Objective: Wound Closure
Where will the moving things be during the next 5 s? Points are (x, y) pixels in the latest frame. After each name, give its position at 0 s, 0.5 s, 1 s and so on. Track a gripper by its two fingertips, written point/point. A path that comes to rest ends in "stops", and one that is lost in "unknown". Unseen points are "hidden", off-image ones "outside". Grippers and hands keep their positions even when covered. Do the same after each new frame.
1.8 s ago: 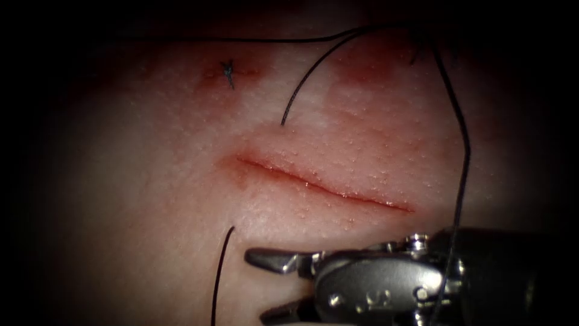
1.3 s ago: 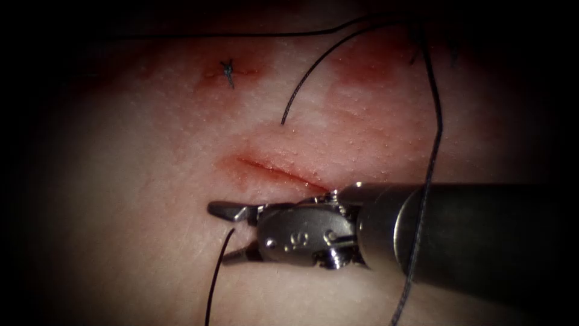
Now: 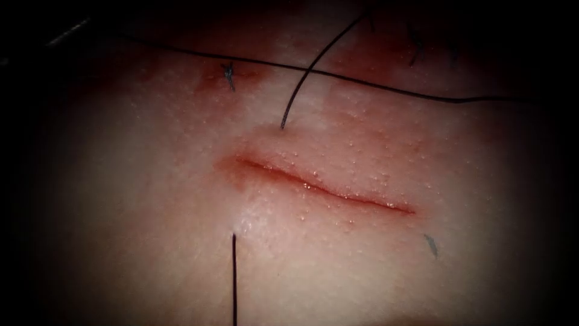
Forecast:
black suture thread: (324, 116) (321, 118) (318, 115) (321, 122) (324, 137) (320, 132) (321, 134) (323, 145) (324, 150) (331, 158) (339, 168)
curved suture needle: hidden (61, 27) hidden (59, 41) (60, 42) (61, 42) (62, 42) (63, 43) (65, 45) hidden hidden
left gripper: (86, 13)/(90, 20) (118, 16)/(122, 24) (107, 24)/(111, 32) (116, 32)/(120, 40) (118, 33)/(122, 42) (119, 33)/(124, 42) (120, 33)/(125, 42) (122, 33)/(126, 43) (124, 34)/(128, 44) outside outside
right gripper: outside (217, 311)/(219, 319) (225, 235)/(233, 288) (221, 251)/(224, 281) (220, 322)/(221, 325) (216, 285)/(222, 308) (213, 247)/(223, 291) (216, 303)/(219, 317) outside outside (318, 237)/(318, 295)

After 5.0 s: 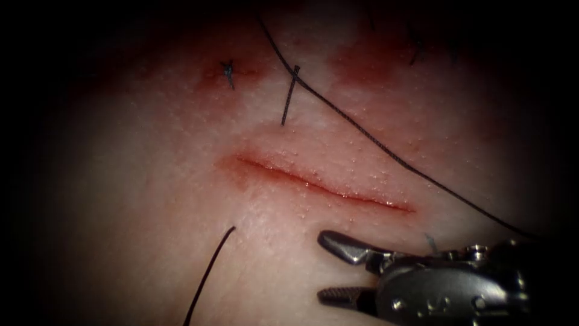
black suture thread: (339, 168) (341, 166) (337, 163) (327, 161) (318, 159) (351, 182) (358, 181) (354, 177) (344, 165) (330, 144) (326, 138)
left gripper: outside outside outside outside (161, 52)/(166, 129) (99, 74)/(106, 146) (98, 95)/(103, 164) (109, 107)/(112, 164) (115, 117)/(117, 162) (119, 126)/(120, 163) (123, 135)/(124, 171)
right gripper: (318, 237)/(318, 295) (317, 239)/(316, 297) (316, 220)/(312, 277) (316, 189)/(308, 244) (315, 158)/(304, 210) (305, 98)/(283, 133) (298, 90)/(274, 112) (282, 94)/(273, 104) (277, 83)/(275, 87) (281, 62)/(279, 67) (284, 53)/(281, 58)

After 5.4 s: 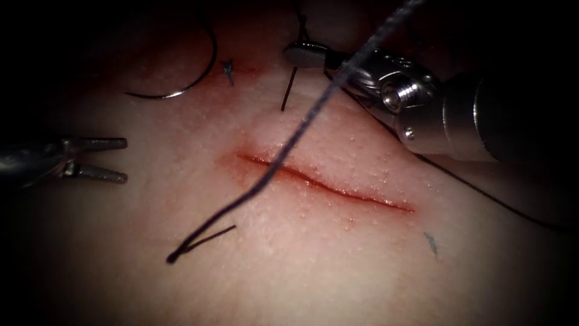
black suture thread: (324, 136) (319, 131) (318, 127) (323, 127) (325, 127) (327, 126) (312, 122) (285, 118) (237, 124) (254, 125) (292, 118)
left gripper: (127, 143)/(127, 178) (130, 157)/(129, 198) (139, 177)/(135, 237) (162, 182)/(158, 296) (193, 153)/(207, 305) (246, 121)/(280, 273) (265, 107)/(292, 206) (251, 101)/(253, 120) (137, 68)/(141, 84) (109, 71)/(114, 86) (50, 111)/(54, 124)
right gripper: (286, 49)/(283, 53) (291, 38)/(281, 53) (297, 32)/(277, 64) (295, 53)/(276, 89) (290, 67)/(271, 105) (283, 74)/(265, 112) (279, 80)/(260, 118) (277, 85)/(256, 124) (211, 137)/(199, 190) (137, 189)/(131, 241) (204, 192)/(202, 205)

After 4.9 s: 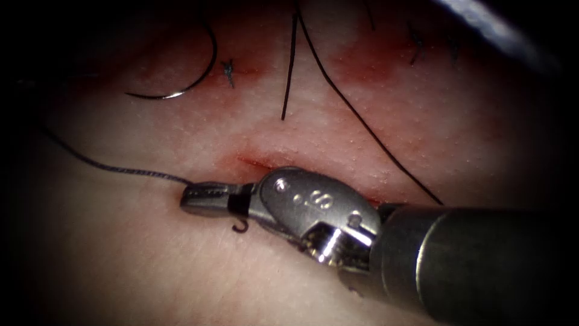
black suture thread: (294, 118) (285, 118) (285, 124) (286, 123) (288, 125) (282, 125) (286, 129) (299, 147) (299, 164) (291, 158) (282, 147)
left gripper: (36, 107)/(40, 120) (108, 128)/(112, 139) (144, 145)/(149, 156) (159, 161)/(163, 173) (161, 141)/(176, 176) (117, 50)/(177, 169) (126, 89)/(175, 170) (154, 120)/(158, 132) (135, 139)/(139, 151) (115, 135)/(119, 148) (95, 126)/(99, 139)
right gripper: (184, 192)/(181, 205) (287, 194)/(285, 206) (269, 168)/(258, 231) (236, 178)/(226, 224) (198, 182)/(195, 193) (203, 182)/(199, 193) (205, 183)/(201, 194) (208, 183)/(204, 194) (221, 173)/(218, 186) (264, 148)/(260, 185) (315, 118)/(310, 185)

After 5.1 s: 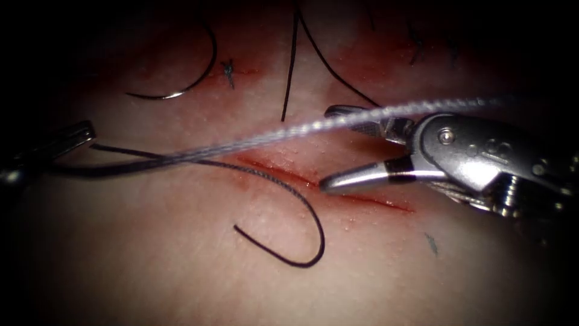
black suture thread: (280, 145) (289, 142) (294, 152) (294, 160) (297, 177) (301, 193) (289, 186) (300, 173) (310, 161) (316, 159) (318, 155)
left gripper: (90, 124)/(95, 137) (109, 101)/(114, 114) (141, 70)/(146, 83) (168, 95)/(172, 106) (183, 159)/(188, 170) (191, 191)/(195, 204) (187, 109)/(191, 124) (200, 117)/(202, 131) (212, 126)/(214, 139) (217, 146)/(218, 158) (233, 147)/(234, 158)
right gripper: (326, 112)/(319, 186) (271, 165)/(271, 174) (194, 206)/(193, 216) (185, 166)/(183, 178) (196, 116)/(185, 142) (204, 101)/(183, 151) (198, 150)/(189, 202) (194, 146)/(190, 198) (190, 142)/(190, 195) (203, 126)/(202, 177) (242, 96)/(231, 136)

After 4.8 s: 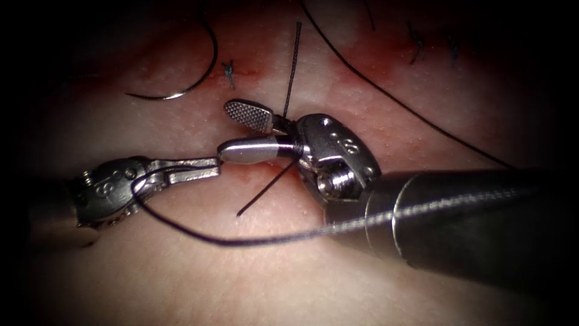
black suture thread: (312, 163) (326, 143) (333, 129) (330, 114) (330, 111) (330, 109) (332, 106) (328, 114) (322, 133) (332, 120) (331, 106)
left gripper: (219, 161)/(220, 172) (254, 127)/(256, 138) (272, 108)/(274, 119) (286, 93)/(288, 104) (291, 96)/(293, 107) (296, 100)/(297, 110) (303, 102)/(304, 112) (280, 108)/(281, 119) (245, 88)/(246, 99) (248, 31)/(250, 42) (258, 4)/(261, 7)
right gripper: (225, 107)/(218, 151) (267, 81)/(251, 114) (282, 82)/(261, 107) (290, 71)/(270, 91) (290, 66)/(269, 83) (289, 62)/(267, 75) (288, 60)/(266, 71) (285, 63)/(280, 68) (260, 102)/(257, 108) (253, 132)/(246, 139) (254, 169)/(245, 175)

